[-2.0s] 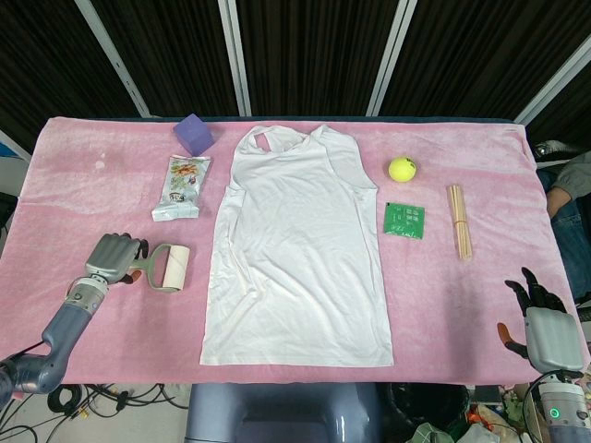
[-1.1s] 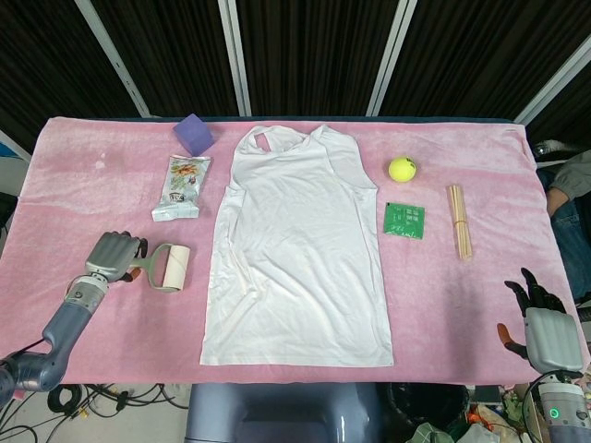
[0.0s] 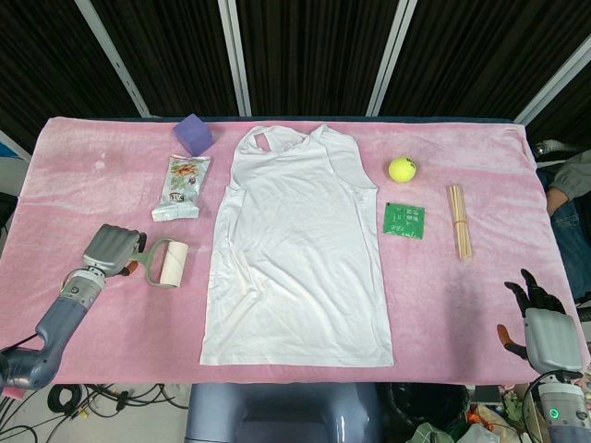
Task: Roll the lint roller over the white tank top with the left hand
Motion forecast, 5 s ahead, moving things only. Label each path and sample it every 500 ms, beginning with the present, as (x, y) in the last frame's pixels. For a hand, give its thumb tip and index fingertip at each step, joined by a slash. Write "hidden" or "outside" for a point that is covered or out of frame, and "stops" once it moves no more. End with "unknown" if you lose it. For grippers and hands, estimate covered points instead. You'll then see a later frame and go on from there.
green-handled lint roller: (152, 260) (164, 246) (196, 236) (211, 238) (217, 241) (231, 241) (251, 244) (281, 246) (280, 244) (239, 239) (218, 241)
left robot hand: (136, 263)/(140, 251) (151, 251)/(154, 237) (181, 241)/(185, 227) (197, 240)/(201, 228) (208, 242)/(213, 231) (220, 243)/(225, 233) (237, 251)/(243, 238) (266, 251)/(272, 239) (264, 250)/(271, 238) (223, 244)/(229, 232) (200, 247)/(208, 234)

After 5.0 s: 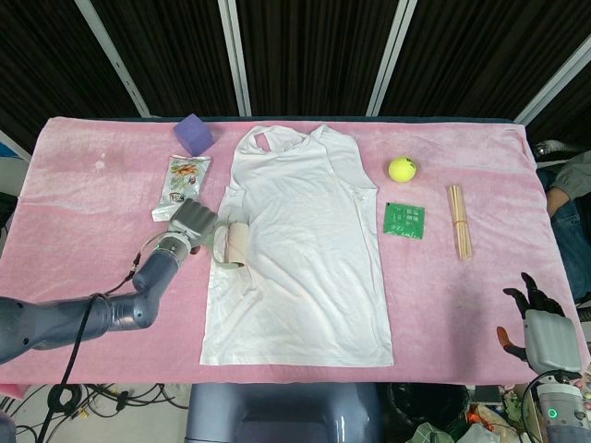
green-handled lint roller: (218, 241) (242, 242) (269, 244) (293, 246) (299, 247) (274, 246) (233, 247) (212, 245) (204, 237) (177, 237) (162, 251)
left robot hand: (200, 247)/(208, 234) (227, 246)/(235, 235) (256, 248)/(265, 238) (280, 251)/(288, 240) (285, 250)/(293, 239) (261, 248)/(269, 237) (223, 248)/(231, 238) (202, 246)/(210, 235) (191, 243)/(199, 230) (161, 247)/(166, 232) (146, 259)/(151, 245)

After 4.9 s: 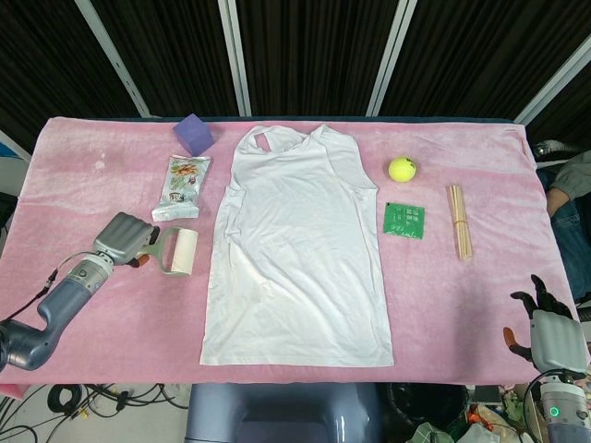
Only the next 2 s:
left robot hand: (147, 258)/(152, 243) (142, 267)/(147, 253) (139, 275)/(154, 237) (115, 257)/(128, 212) (78, 298)/(81, 251)
right robot hand: (506, 328)/(511, 295) (506, 328)/(511, 295) (505, 329)/(510, 295) (506, 329)/(510, 295) (496, 323)/(499, 281)

